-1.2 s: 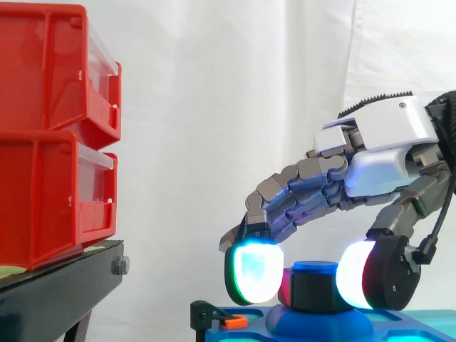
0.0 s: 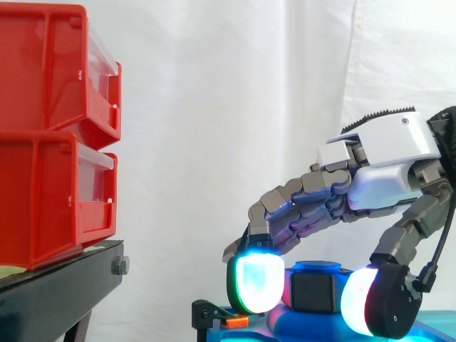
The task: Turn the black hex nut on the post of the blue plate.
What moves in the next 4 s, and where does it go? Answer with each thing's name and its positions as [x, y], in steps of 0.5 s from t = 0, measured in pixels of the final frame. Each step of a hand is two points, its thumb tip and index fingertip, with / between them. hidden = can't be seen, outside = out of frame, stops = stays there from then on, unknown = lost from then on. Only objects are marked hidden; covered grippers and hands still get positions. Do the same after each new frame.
five-fingered robot hand: [363, 321]/[259, 302] [359, 300]/[258, 294] [361, 264]/[263, 275] [390, 165]/[295, 213] [420, 98]/[335, 159] [450, 52]/[381, 111] [455, 43]/[386, 95] [455, 43]/[374, 89] [455, 43]/[373, 89]

